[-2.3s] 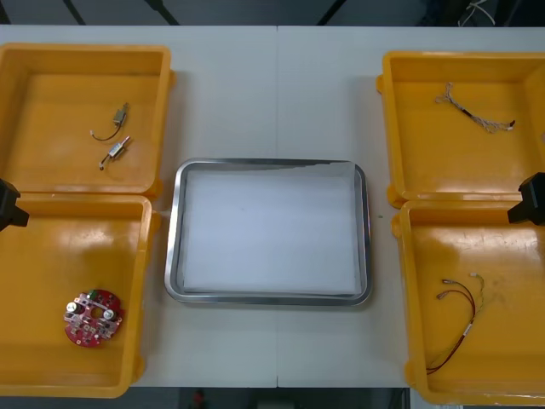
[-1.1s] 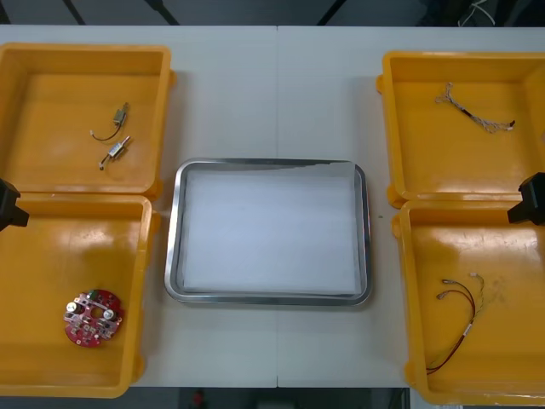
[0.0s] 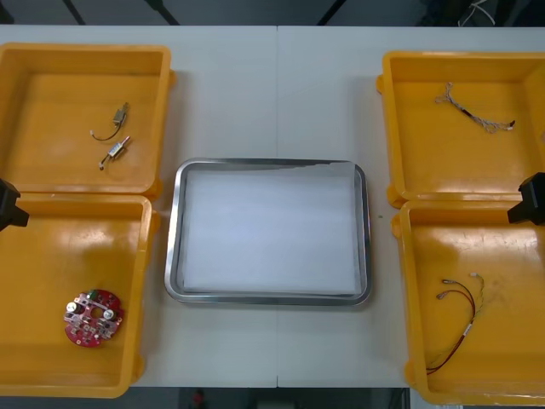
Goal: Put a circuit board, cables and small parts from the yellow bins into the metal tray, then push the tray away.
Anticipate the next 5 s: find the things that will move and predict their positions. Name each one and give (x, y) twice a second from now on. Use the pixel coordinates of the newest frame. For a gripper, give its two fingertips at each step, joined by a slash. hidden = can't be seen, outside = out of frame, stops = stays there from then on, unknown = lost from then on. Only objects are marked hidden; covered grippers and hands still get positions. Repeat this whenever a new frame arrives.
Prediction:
robot's left gripper: (26, 221)/outside (26, 221)/outside (26, 221)/outside (26, 221)/outside (27, 221)/outside (35, 225)/(3, 225) (33, 256)/(3, 254) (57, 271)/(29, 267) (73, 292)/(48, 288) (77, 300)/(52, 295) (82, 306)/(58, 301)
robot's right gripper: (509, 219)/(541, 221) (509, 219)/(541, 221) (509, 219)/(541, 221) (509, 219)/(541, 221) (515, 228)/outside (507, 259)/(541, 271) (484, 286)/(513, 307) (471, 310)/(498, 333) (459, 315)/(485, 336) (444, 317)/(468, 338) (451, 325)/(458, 331)

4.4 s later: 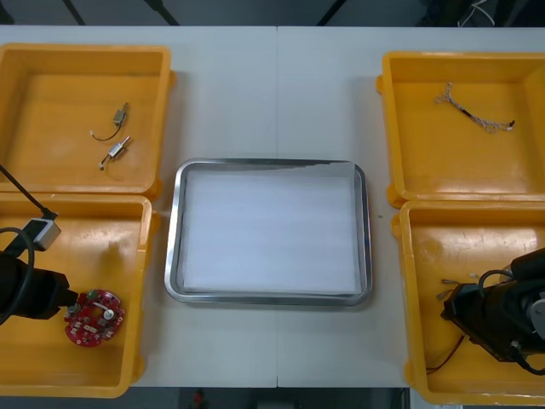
round red circuit board: (94, 318) (94, 318) (94, 318) (94, 318) (89, 316) (75, 296) (56, 263) (39, 234) (41, 210) (109, 200) (148, 217)
red, black and yellow cable: (462, 322) (461, 321) (461, 319) (470, 314) (482, 295) (490, 267) (497, 239) (498, 226) stops
robot's left gripper: (77, 298)/(52, 294) (82, 306)/(58, 301) (84, 308)/(60, 303) (85, 307)/(63, 302) (81, 310)/(65, 306) (77, 307)/(69, 305) (52, 268)/(44, 265) outside (21, 205)/(11, 204) (99, 202)/(88, 206) (151, 223)/(141, 225)
robot's right gripper: (445, 315)/(469, 336) (446, 322)/(462, 335) (455, 327)/(456, 327) (475, 321)/(476, 322) (499, 298)/(499, 298) (495, 257)/(495, 257) (508, 229)/(509, 228) (508, 217)/(508, 217) stops

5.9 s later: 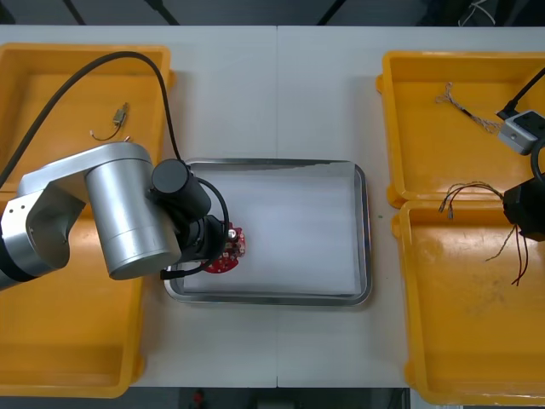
round red circuit board: (218, 247) (218, 253) (218, 258) stops
red, black and yellow cable: (496, 224) (495, 224) (495, 224) (495, 224) (495, 224) (494, 227) (448, 224) (387, 221) (332, 231) (310, 251) (303, 255)
robot's left gripper: (205, 248)/(196, 249) (205, 255)/(196, 256) (205, 259)/(196, 259) (217, 250)/(192, 250) (196, 210)/(164, 215) (141, 153)/(109, 156) (94, 109)/(65, 116) (44, 77)/(15, 86) (56, 43)/(29, 53) (97, 59)/(70, 63) (117, 90)/(92, 89)
robot's right gripper: (508, 217)/(509, 216) (508, 217)/(509, 216) (508, 217)/(509, 216) (508, 217)/(509, 216) (508, 217)/(509, 216) (507, 219)/(507, 219) (462, 213)/(463, 213) (390, 209)/(391, 208) (325, 215)/(325, 215) (309, 246)/(309, 246) (295, 248)/(295, 247)

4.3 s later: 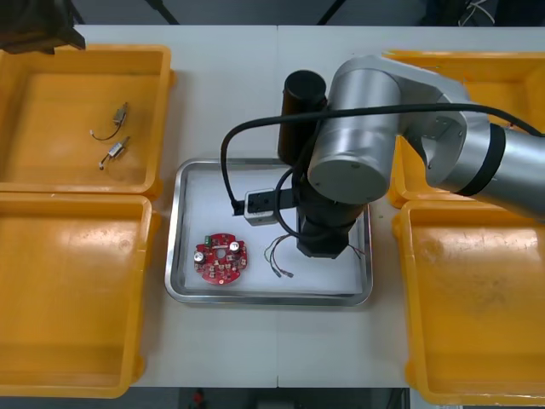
red, black and yellow cable: (313, 249) (305, 254) (300, 257) stops
small motor with curved wire: (116, 120) (116, 120) (116, 120) (116, 120) (116, 120) (117, 118) (106, 107) (93, 95) (100, 87) (125, 101) (146, 137)
robot's left gripper: (85, 48)/(58, 53) (111, 77)/(86, 79) (126, 98)/(103, 96) (138, 116)/(115, 113) (137, 125)/(114, 122) (129, 124)/(122, 124) (128, 116)/(121, 115) (104, 103)/(97, 102) (112, 93)/(104, 93) (138, 101)/(129, 101) (166, 140)/(157, 142)
robot's right gripper: (310, 236)/(310, 235) (299, 247)/(299, 247) (292, 253)/(292, 238) (298, 254)/(297, 227) (320, 217)/(329, 192) (375, 181)/(399, 165) (427, 157)/(457, 151) (475, 138)/(504, 132) (498, 126)/(524, 117) (503, 105)/(528, 95) (476, 100)/(498, 88)

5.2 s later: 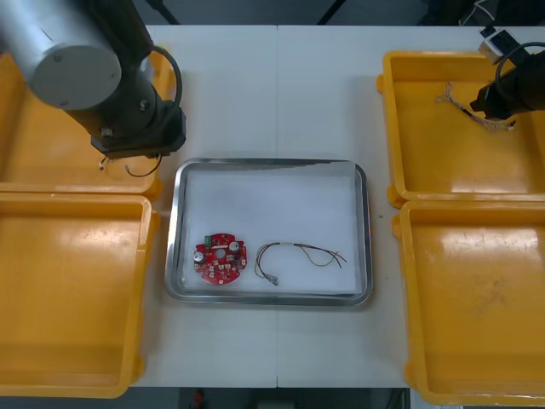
small motor with curved wire: (154, 153) (181, 175) (197, 188) hidden hidden (210, 209) stops
twisted grey cable: (473, 113) (473, 113) (473, 113) (473, 113) (471, 115) (468, 118) (476, 120) (496, 122) (498, 110) (442, 127) (379, 156)
robot's left gripper: (167, 153)/(158, 155) (195, 175)/(187, 176) (213, 198)/(205, 198) (221, 207)/(213, 207) (220, 211)/(212, 211) (229, 205)/(203, 207) (221, 180)/(192, 186) (167, 129)/(136, 138) (120, 112)/(90, 116) (101, 109)/(75, 102) (103, 126)/(78, 118)
robot's right gripper: (471, 108)/(492, 94) (459, 116)/(479, 103) (454, 118)/(475, 108) (451, 119)/(472, 111) (459, 115)/(460, 114) (454, 117)/(455, 117) (466, 116)/(466, 116) (489, 120)/(489, 119) (497, 113)/(497, 113) (448, 116)/(448, 116) (365, 152)/(365, 152)

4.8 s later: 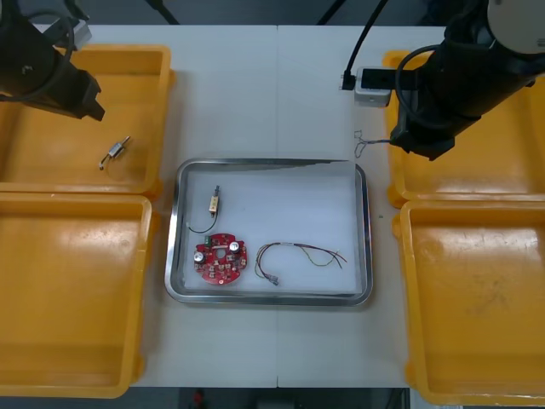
twisted grey cable: (401, 142) (347, 177) (304, 206) (304, 209) stops
small motor with looped wire: (115, 152) (115, 152) (115, 152) (115, 152) (115, 152) (116, 151) (118, 151) (117, 133) (92, 112) (96, 103) (128, 113)
robot's left gripper: (103, 117)/(77, 111) (106, 132)/(86, 119) (122, 151)/(104, 136) (130, 159)/(112, 144) (130, 164)/(113, 149) (130, 164)/(115, 152) (125, 158)/(120, 154) (124, 142)/(119, 138) (100, 124)/(94, 121) (103, 117)/(96, 115) (126, 121)/(118, 121)
robot's right gripper: (395, 142)/(395, 142) (324, 177)/(324, 177) (296, 210)/(296, 210) (298, 217)/(297, 211) (299, 225)/(298, 200) (316, 205)/(317, 177) (369, 186)/(383, 161) (419, 167)/(442, 151) (468, 172)/(500, 167) (502, 195)/(535, 195) (501, 212)/(533, 213)

